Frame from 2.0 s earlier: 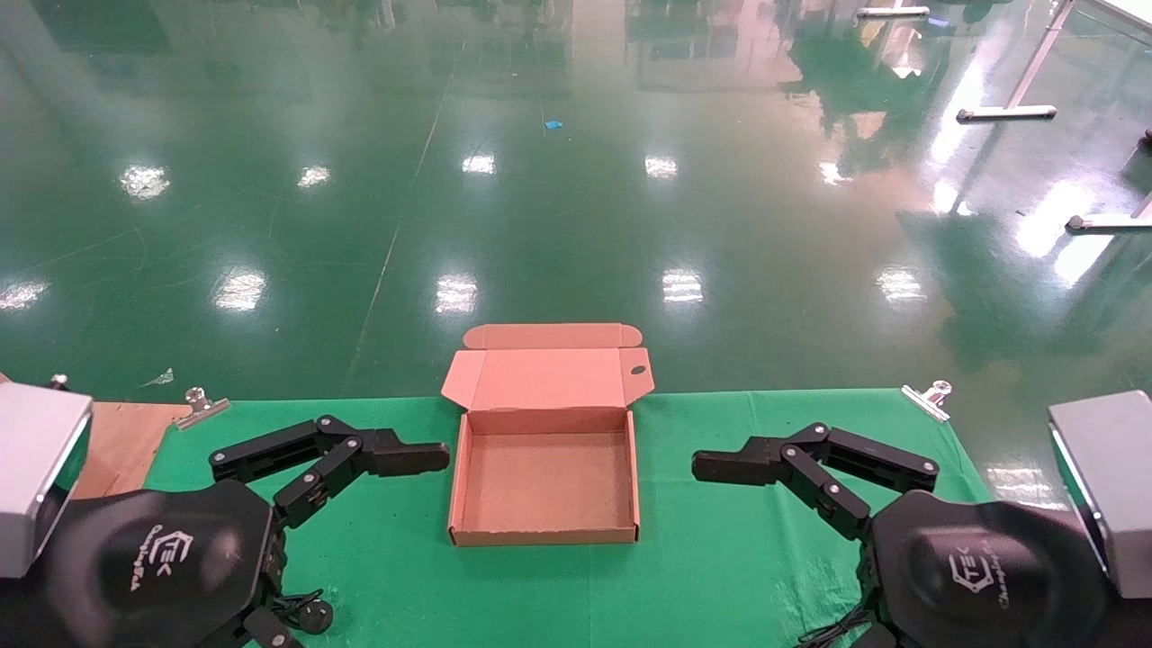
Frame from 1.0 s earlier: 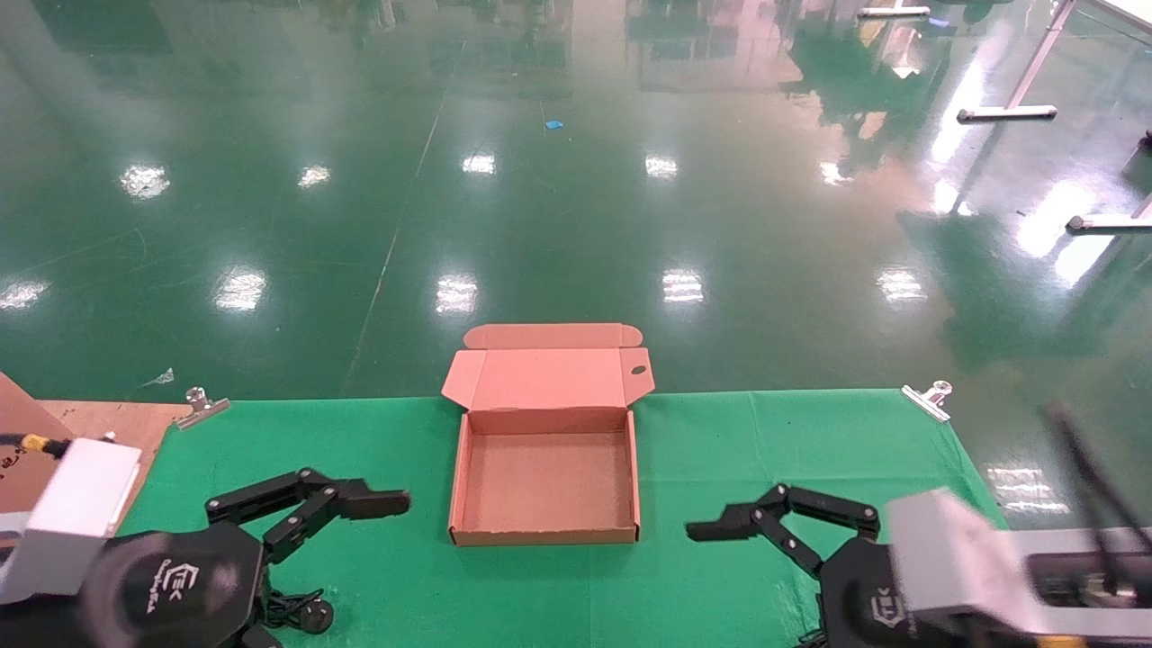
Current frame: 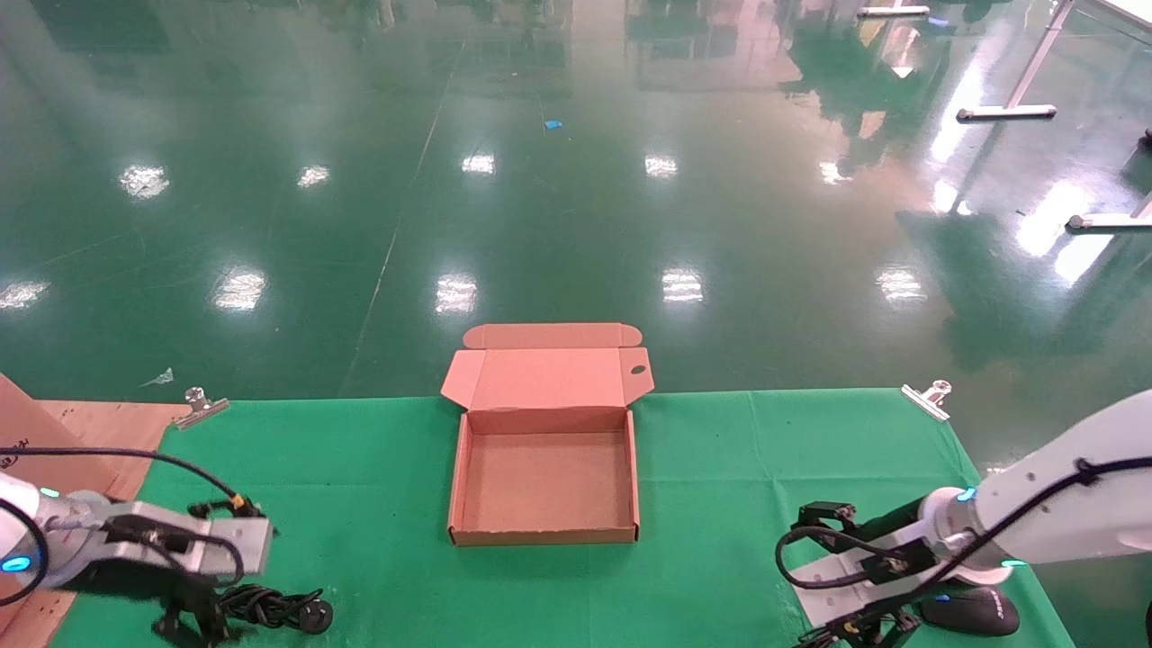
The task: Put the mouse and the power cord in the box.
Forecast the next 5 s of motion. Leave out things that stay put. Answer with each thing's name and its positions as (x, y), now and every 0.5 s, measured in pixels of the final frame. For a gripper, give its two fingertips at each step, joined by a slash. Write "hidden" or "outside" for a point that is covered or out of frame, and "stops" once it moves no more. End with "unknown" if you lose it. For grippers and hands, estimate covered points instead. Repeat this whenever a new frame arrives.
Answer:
black bundled power cord: (268, 608) (274, 607) (274, 607) (274, 607) (274, 607) (274, 607) (275, 606) (281, 600) (297, 581) (332, 505) (383, 447)
black wired mouse: (965, 608) (965, 608) (965, 608) (965, 608) (965, 608) (965, 608) (964, 611) (959, 621) (930, 599) (784, 487) (716, 430)
robot's left gripper: (257, 615)/(276, 539) (233, 615)/(251, 542) (235, 643)/(256, 567) (246, 646)/(266, 570) (240, 636)/(257, 561) (236, 637)/(252, 564) (240, 634)/(251, 575) (250, 620)/(256, 590) (261, 601)/(266, 582) (301, 530)/(309, 510) (361, 366)/(368, 347)
robot's right gripper: (832, 638)/(794, 562) (826, 645)/(788, 573) outside/(808, 578) outside/(825, 584) outside/(829, 617) outside/(819, 626) outside/(818, 646) outside outside/(819, 643) (763, 512)/(758, 501) (643, 363)/(639, 352)

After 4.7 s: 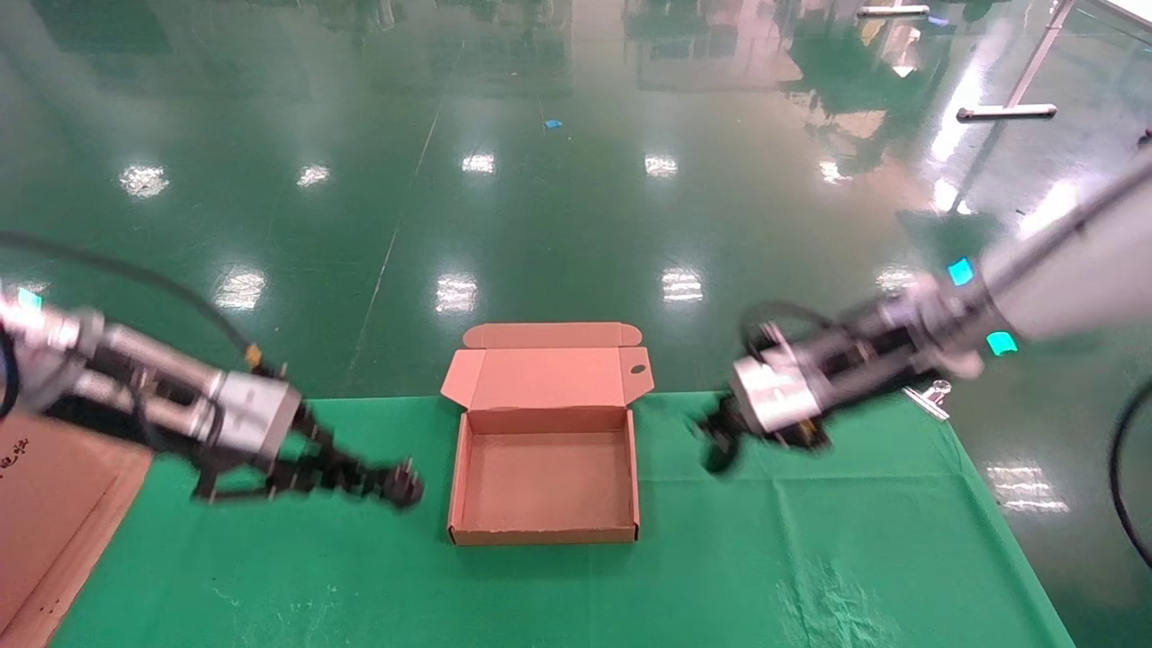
black bundled power cord: (346, 475) (409, 428) (472, 381) (521, 372) (551, 422) (571, 467) (556, 497) stops
black wired mouse: (725, 443) (710, 422) (694, 401) (683, 397) (682, 419) (676, 436) (655, 441) (597, 419) (569, 409) (575, 407) (566, 400)
robot's left gripper: (324, 467)/(332, 447) (378, 339)/(383, 320) (441, 352)/(447, 334) (512, 374)/(515, 359) (548, 452)/(550, 437) (548, 455)/(551, 433) (525, 455)/(530, 411) (432, 478)/(432, 406) (389, 487)/(385, 413) stops
robot's right gripper: (716, 445)/(711, 435) (611, 332)/(607, 322) (602, 323)/(598, 313) (645, 376)/(641, 365) (657, 393)/(653, 383) (643, 407)/(640, 396) (597, 403)/(593, 393) (527, 379)/(524, 369) (520, 413)/(516, 404) (520, 401)/(517, 392) (511, 395)/(507, 385)

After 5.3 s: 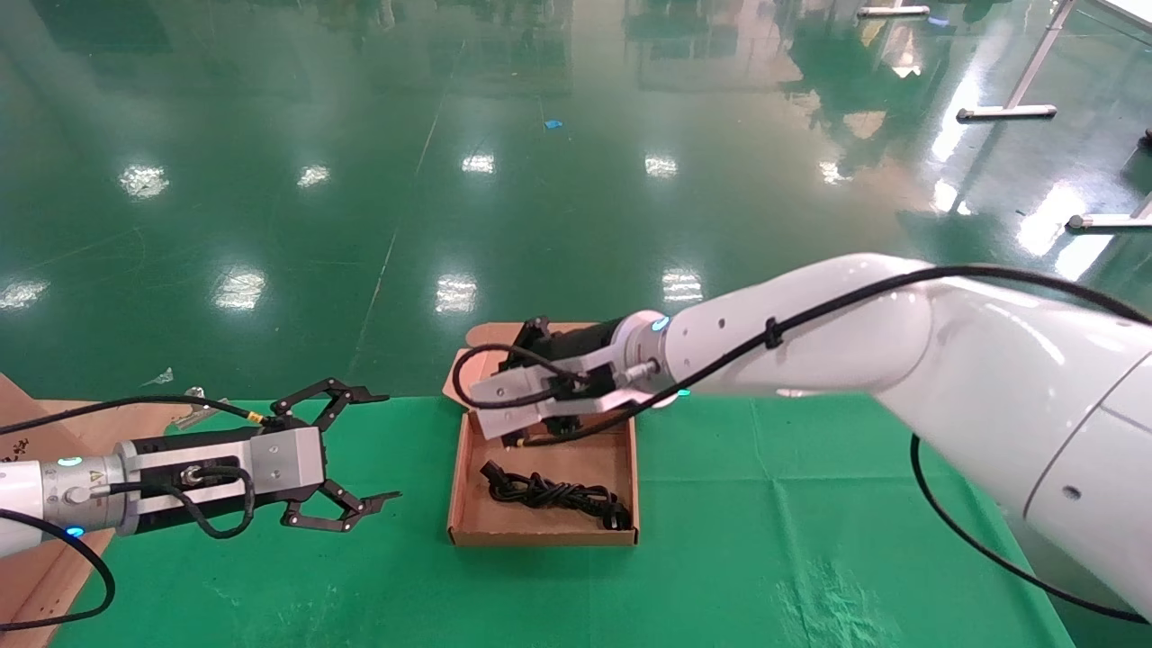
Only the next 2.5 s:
black wired mouse: (562, 409) (569, 449) (554, 451) (545, 455) stops
robot's left gripper: (389, 485)/(384, 412) (389, 485)/(383, 412) (389, 485)/(384, 411) (403, 466)/(390, 391) (420, 449)/(398, 366) (429, 465)/(406, 368)
robot's right gripper: (510, 411)/(506, 402) (516, 429)/(512, 417) (521, 436)/(510, 408) (512, 494)/(503, 433) (500, 548)/(511, 461) (534, 565)/(556, 463)

